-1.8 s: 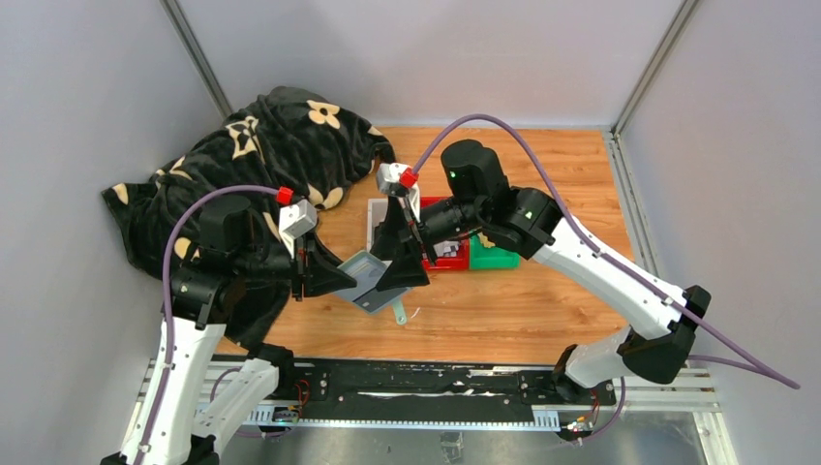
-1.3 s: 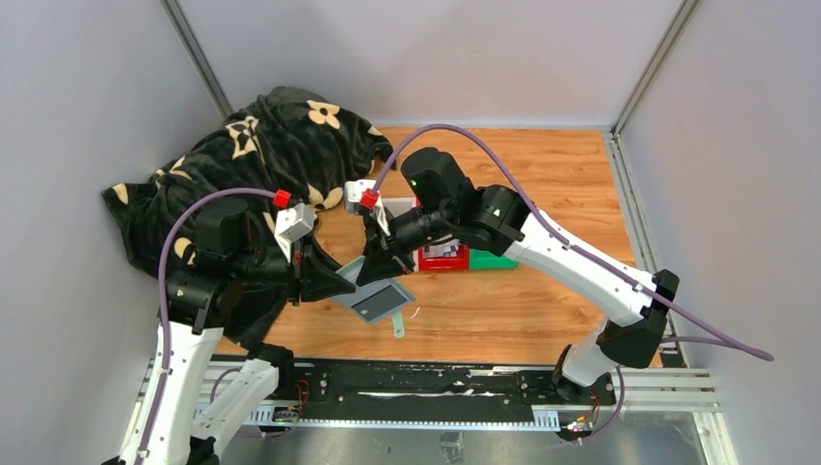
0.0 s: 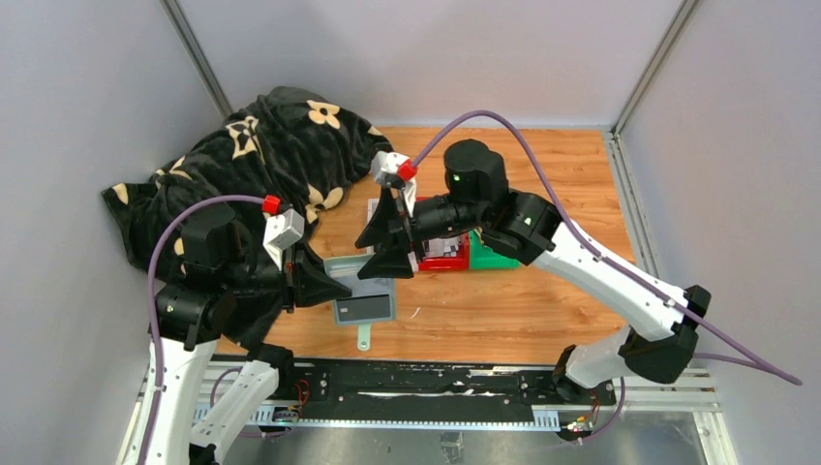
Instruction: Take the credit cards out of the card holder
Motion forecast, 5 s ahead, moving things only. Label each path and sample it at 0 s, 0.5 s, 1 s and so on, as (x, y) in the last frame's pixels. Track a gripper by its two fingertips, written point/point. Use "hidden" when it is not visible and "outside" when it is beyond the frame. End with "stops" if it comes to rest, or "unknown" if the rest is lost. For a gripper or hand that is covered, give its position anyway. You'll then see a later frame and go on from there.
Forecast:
pale green card holder: (361, 290) (362, 288) (365, 264) (366, 245) (366, 239) (366, 250) (367, 256) (369, 256) stops
black credit card: (363, 307) (367, 302) (358, 282) (350, 260) (348, 252) (349, 260) (350, 262) (350, 260) stops
silver card with dark stripe: (359, 279) (359, 275) (373, 250) (379, 233) (382, 230) (387, 246) (391, 254) stops
robot's left gripper: (352, 286)/(352, 289) (353, 273)/(354, 292) (347, 258)/(358, 293) (348, 244)/(352, 269) (350, 253)/(350, 259) (349, 260)/(350, 262) (351, 275)/(351, 277) (353, 270)/(356, 287) (354, 269)/(354, 272) stops
robot's right gripper: (358, 275)/(355, 248) (360, 283)/(359, 280) (373, 261)/(373, 258) (375, 239)/(376, 237) (375, 232)/(375, 230) (373, 256)/(376, 241) (383, 265)/(383, 259) (383, 259)/(384, 256) (384, 264)/(387, 247) (385, 257)/(388, 246) (391, 258)/(398, 233)

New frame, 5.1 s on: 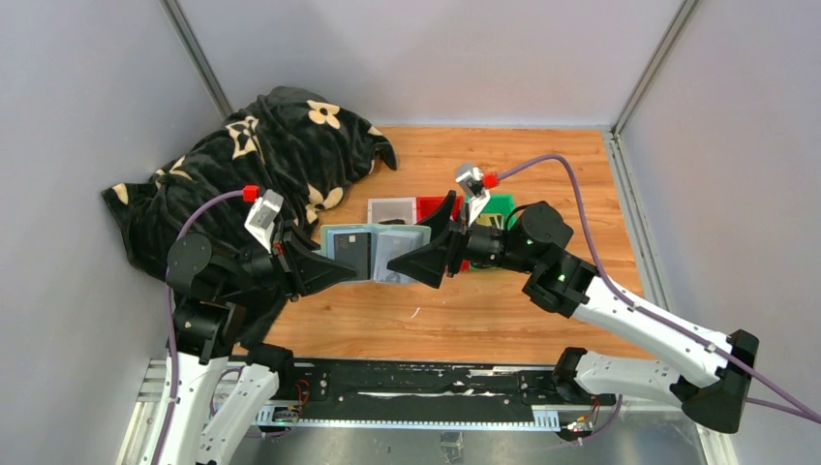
robot's left gripper: (356, 265)/(356, 268) (356, 255)/(356, 269) (357, 256)/(357, 258) (356, 249)/(357, 250) stops
robot's right gripper: (388, 262)/(394, 238) (389, 262)/(390, 259) (392, 268)/(392, 260) (431, 223)/(436, 207) (380, 262)/(381, 249) (371, 263)/(373, 252) (369, 260)/(369, 255) (366, 258)/(366, 258) (374, 261)/(374, 261) stops

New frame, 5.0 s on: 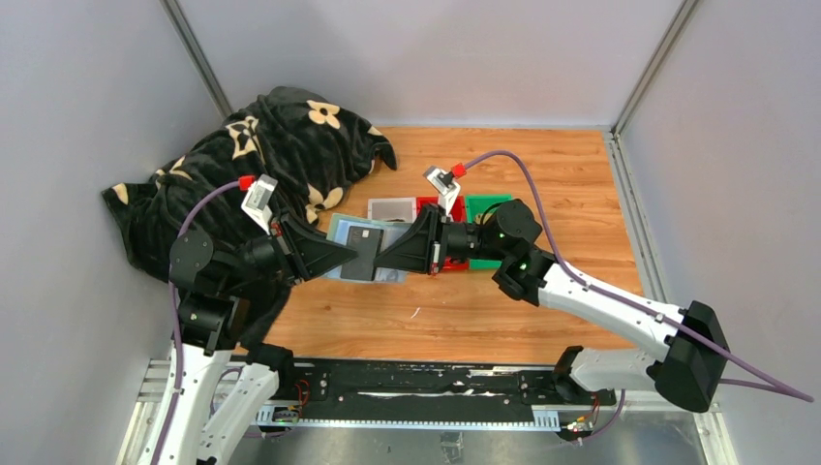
pale green card holder: (368, 249) (372, 253) (372, 253) (373, 252) (376, 252) (371, 252) (372, 251) (373, 251) (372, 247) (357, 225) (356, 234)
black credit card: (361, 253) (368, 258) (369, 258) (370, 256) (376, 256) (375, 257) (377, 257) (380, 257) (385, 253) (403, 226) (401, 230)
silver card with dark stripe: (391, 253) (395, 257) (396, 254) (398, 253) (400, 254) (396, 250) (398, 251) (400, 252) (398, 249) (378, 223) (378, 232)
robot's left gripper: (357, 248)/(357, 249) (357, 249)/(357, 250) (357, 250)/(357, 250) (357, 249)/(357, 249) (357, 248)/(357, 248) (357, 249)/(357, 249) (357, 249)/(357, 249) (356, 248)/(356, 249) (356, 244)/(356, 244) (348, 222)/(349, 222) (337, 221)/(338, 221)
robot's right gripper: (374, 260)/(374, 260) (381, 264)/(381, 264) (385, 264)/(385, 262) (384, 258)/(384, 258) (392, 256)/(392, 256) (387, 261)/(387, 260) (386, 258)/(385, 256) (389, 259)/(389, 259) (399, 256)/(399, 256) (415, 233)/(415, 233) (433, 211)/(433, 211)

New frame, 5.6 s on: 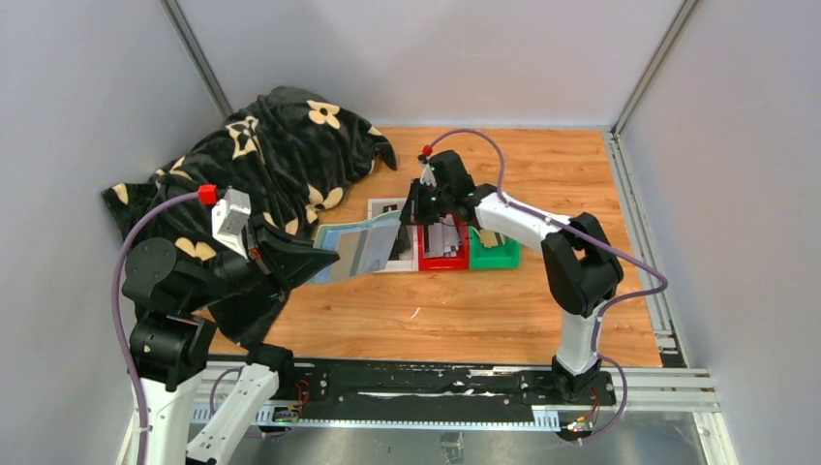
pale green card holder: (355, 248) (358, 250) (360, 253) (361, 253) (362, 253) (362, 253) (363, 255) (365, 257) (356, 255) (333, 255) (319, 256)
silver card with dark stripe: (380, 244) (384, 248) (388, 251) (389, 252) (390, 253) (390, 253) (390, 258) (390, 267) (369, 263) hidden hidden
robot's left gripper: (338, 250)/(338, 250) (337, 252)/(337, 253) (336, 255)/(337, 256) (336, 254)/(336, 255) (337, 255)/(337, 256) (338, 255)/(338, 256) (338, 255)/(338, 256) (338, 255)/(338, 256) (336, 241)/(339, 271) (335, 240)/(345, 284) (319, 232)/(342, 265)
robot's right gripper: (397, 222)/(397, 222) (384, 231)/(393, 231) (391, 212)/(408, 205) (423, 268)/(419, 246) (412, 254)/(409, 242) (407, 260)/(403, 247) (402, 260)/(399, 248) (395, 290)/(386, 265) (363, 267)/(363, 265) (339, 256)/(342, 253) (350, 255)/(352, 252)

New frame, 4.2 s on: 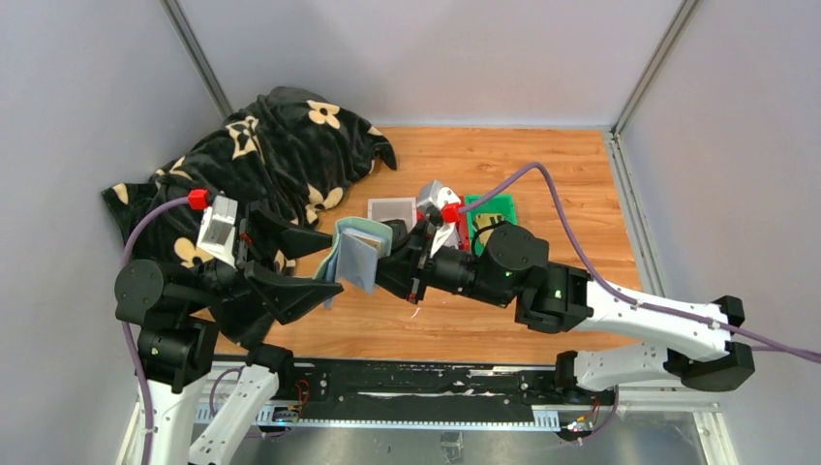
pale green card holder: (353, 256) (324, 255) (327, 258) (347, 261) (360, 255) (348, 254) (351, 254) (360, 255) stops
silver card with dark stripe: (358, 263) hidden (341, 263) (347, 266) (350, 264) (338, 263) (337, 261) (345, 258) (349, 260) (351, 256) (353, 252)
robot's left gripper: (336, 236)/(342, 279) (333, 241)/(346, 283) (320, 236)/(340, 264) (334, 257)/(340, 269) (333, 243)/(345, 270) (337, 247)/(344, 263) (343, 259)/(347, 268) (345, 257)/(348, 264) (346, 247)/(352, 265) (348, 249)/(350, 257) (349, 251)/(349, 254)
robot's right gripper: (355, 268)/(357, 265) (341, 257)/(343, 254) (359, 258)/(361, 255) (384, 263)/(386, 260) (383, 266)/(385, 263) (373, 267)/(375, 265) (373, 268)/(374, 266) (382, 270)/(383, 268) stops

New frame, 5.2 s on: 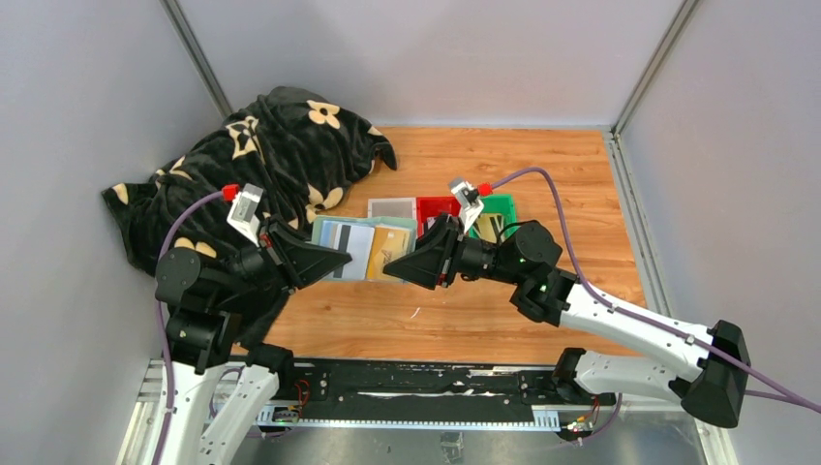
silver card with dark stripe: (354, 250) (357, 246) (358, 243) (357, 243) (357, 244) (358, 246) (364, 250) (367, 252) stops
robot's right gripper: (384, 266)/(384, 259) (433, 226)/(435, 213) (408, 235)/(407, 228) (378, 253)/(377, 248) (367, 249)/(366, 247) (368, 251)/(368, 251) (374, 255)/(374, 255) (377, 257)/(377, 257) stops

